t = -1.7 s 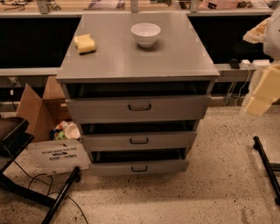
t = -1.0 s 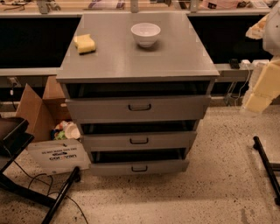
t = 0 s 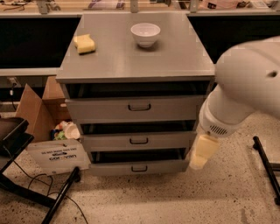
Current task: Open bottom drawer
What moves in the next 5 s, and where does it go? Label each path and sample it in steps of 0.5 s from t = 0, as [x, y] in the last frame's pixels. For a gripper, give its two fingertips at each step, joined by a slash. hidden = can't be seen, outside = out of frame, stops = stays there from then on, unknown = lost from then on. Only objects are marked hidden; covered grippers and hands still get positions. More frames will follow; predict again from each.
robot gripper with yellow fingers: [195, 168]/[189, 159] [192, 174]/[188, 163] [180, 187]/[178, 176] [168, 199]/[167, 189] [161, 203]/[161, 193] [160, 199]/[160, 191] [159, 198]/[159, 190] [158, 196]/[159, 188] [161, 189]/[161, 182] [161, 186]/[161, 179] [161, 182]/[161, 176]

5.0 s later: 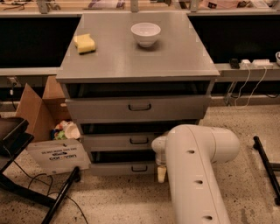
gray drawer with black handle: [139, 162] [139, 162] [139, 162] [139, 162] [139, 162] [139, 162] [139, 162] [139, 162] [139, 165] [139, 169] [139, 170]
robot gripper with yellow fingers: [161, 182]/[161, 176] [169, 189]/[170, 182] [178, 196]/[178, 188] [175, 201]/[176, 193] [166, 200]/[166, 192] [159, 195]/[160, 187] [155, 188]/[156, 181] [154, 181]/[155, 171] [158, 179]/[159, 170] [162, 180]/[162, 173] [163, 182]/[163, 175]

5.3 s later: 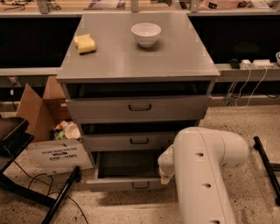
robot gripper with yellow fingers: [164, 184]/[164, 177] [166, 184]/[166, 177] [168, 185]/[168, 178] [171, 185]/[171, 179] [174, 186]/[174, 180] [192, 194]/[191, 187] [211, 201]/[209, 193] [205, 204]/[203, 196] [188, 207]/[186, 198] [172, 206]/[171, 198] [163, 200]/[163, 193]

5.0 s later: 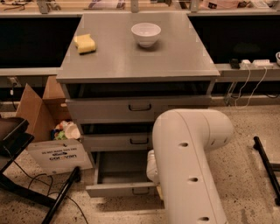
gray drawer with black handle: [140, 174] [140, 174] [140, 174] [140, 174] [140, 174] [140, 174] [140, 174] [140, 175] [141, 180] [141, 184] [141, 184]
robot gripper with yellow fingers: [163, 200]/[163, 193] [165, 201]/[164, 193] [168, 203]/[168, 196] [172, 206]/[172, 198] [171, 207]/[171, 198] [172, 208]/[171, 199] [173, 207]/[172, 194] [176, 201]/[175, 186] [185, 204]/[182, 195] [191, 209]/[188, 201] outside

